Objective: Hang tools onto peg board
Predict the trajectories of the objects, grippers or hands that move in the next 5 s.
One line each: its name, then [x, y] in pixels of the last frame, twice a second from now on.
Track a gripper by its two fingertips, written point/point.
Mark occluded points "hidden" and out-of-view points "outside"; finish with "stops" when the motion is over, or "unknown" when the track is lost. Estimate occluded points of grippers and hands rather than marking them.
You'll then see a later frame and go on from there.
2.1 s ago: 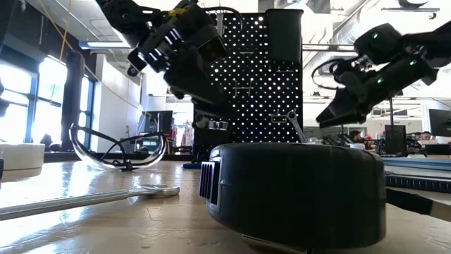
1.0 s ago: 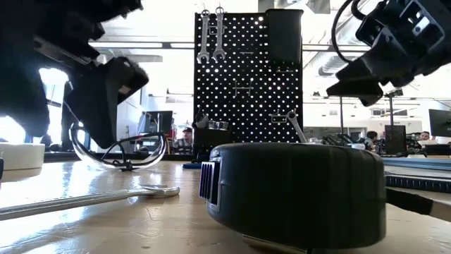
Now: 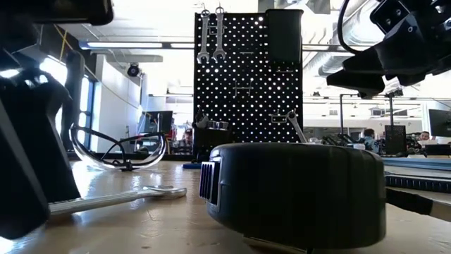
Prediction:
silver combination wrench: [90, 202] [99, 196] [212, 180] [288, 156] [309, 129] [310, 116] [311, 116] [306, 79] [304, 57] [289, 57] [266, 75]
black tape measure: [295, 196] [295, 196] [305, 197] [310, 198] stops
left gripper: [41, 224]/[78, 205] [125, 209]/[132, 198] [229, 188]/[233, 183] [293, 162]/[295, 158] [309, 131]/[311, 128] [312, 118]/[315, 114] [312, 117]/[316, 113] outside [171, 69]/[173, 66] [179, 66]/[181, 62] [193, 67]/[194, 63]
right gripper: [327, 80]/[343, 64] [337, 74]/[360, 57] [341, 81]/[366, 68] [342, 92]/[356, 67] [342, 120]/[333, 104] [332, 137]/[321, 132] [322, 138]/[317, 133] [312, 98]/[310, 93] [305, 72]/[303, 68] [289, 69]/[287, 65] [263, 86]/[261, 82]

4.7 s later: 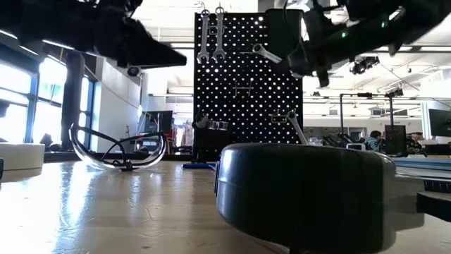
silver combination wrench: [279, 61] [257, 85] [259, 85] [265, 86] [266, 85] [267, 85] [267, 86] [267, 87] [268, 88] [267, 88] [262, 98]
left gripper: [185, 64]/[187, 60] [198, 68]/[199, 65] stops
right gripper: [280, 71]/[278, 67] [252, 95]/[250, 92] [252, 95]/[250, 91] [262, 97]/[260, 93] [264, 95]/[262, 91] [264, 95]/[262, 91] [265, 95]/[262, 91] [265, 95]/[263, 91] [264, 95]/[262, 92] [264, 95]/[262, 92] [268, 99]/[261, 94]

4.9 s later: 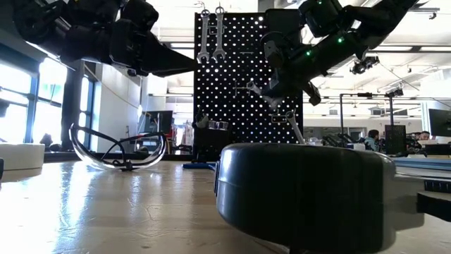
silver combination wrench: [264, 96] [254, 107] [255, 110] [253, 110] [248, 110] [247, 110] [251, 110] stops
left gripper: [199, 68]/[199, 65] [199, 70]/[199, 66] [199, 71]/[199, 68] [199, 73]/[199, 69] [198, 72]/[199, 69] [198, 73]/[199, 69] [183, 94]/[184, 90] [171, 101]/[171, 97] [185, 117]/[187, 113] [187, 121]/[189, 117] [188, 120]/[190, 115]
right gripper: [267, 99]/[261, 94] [270, 99]/[262, 94] [274, 86]/[267, 81] [304, 113]/[299, 109] [309, 133]/[306, 129] [306, 134]/[303, 131] [306, 136]/[302, 132] [294, 124]/[290, 120] [264, 126]/[259, 122] [258, 143]/[244, 140] [269, 158]/[248, 156]

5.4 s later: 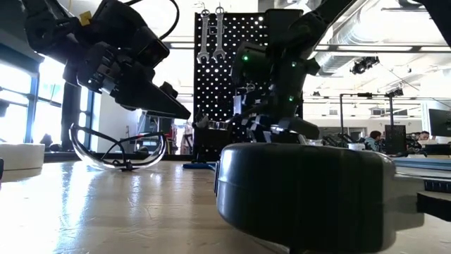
red utility knife: hidden hidden [242, 69] [224, 13] [220, 3] [224, 6] [228, 9] hidden hidden hidden [277, 11]
left gripper: [188, 119]/[190, 114] [198, 98]/[192, 98] [210, 58]/[197, 62] [221, 16]/[208, 19] [229, 1]/[218, 3] [235, 5]/[224, 7] [241, 8]/[231, 10] [232, 19]/[223, 20] [214, 33]/[205, 35] [195, 51]/[186, 51] [170, 83]/[160, 80]
right gripper: [266, 168]/[255, 167] [254, 136]/[246, 133] [234, 65]/[230, 60] outside outside outside outside outside outside outside outside

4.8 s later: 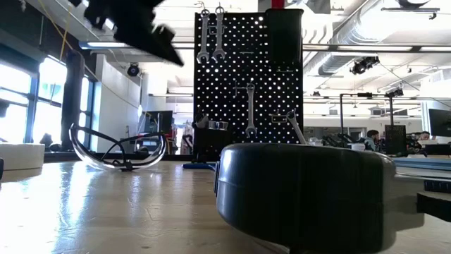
red utility knife: [278, 6] [277, 20] hidden hidden hidden hidden hidden hidden hidden hidden hidden
grey and black pliers: hidden hidden hidden hidden hidden hidden hidden [78, 128] [207, 60] [239, 82] [266, 102]
left gripper: [183, 65]/[175, 61] [149, 110]/[137, 109] [140, 87]/[140, 76] [46, 85]/[79, 95] outside outside outside [53, 144]/[57, 134] [191, 85]/[194, 78] [224, 109]/[229, 102] [251, 130]/[258, 122]
right gripper: outside [273, 4]/[267, 2] [280, 6]/[276, 1] outside outside outside outside [312, 31]/[309, 28] [304, 86]/[301, 82] [314, 95]/[311, 91] [323, 103]/[320, 98]

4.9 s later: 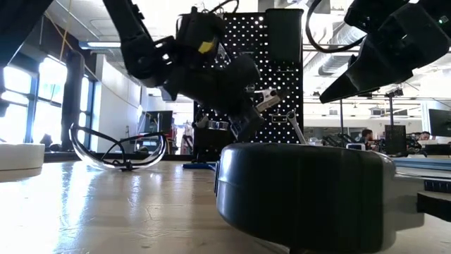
grey and black pliers: [265, 100] [268, 109] [271, 118] [272, 113] [273, 110] [269, 111] [265, 115] [268, 117] [269, 119] hidden hidden
left gripper: [251, 128]/[258, 121] [254, 134]/[261, 127] [259, 144]/[268, 140] [260, 142]/[269, 137] [260, 139]/[269, 134] [258, 140]/[266, 135] [255, 143]/[264, 138] [256, 143]/[265, 138] [258, 145]/[266, 141] [258, 147]/[278, 141] [259, 150]/[290, 140]
right gripper: [323, 103]/[320, 98] [323, 103]/[320, 98] [328, 104]/[325, 99] [329, 107]/[326, 103] [330, 109]/[328, 104] [330, 109]/[328, 104] [330, 109]/[327, 104] [330, 108]/[327, 103] [333, 105]/[330, 100] [352, 122]/[346, 118] [372, 139]/[362, 135]

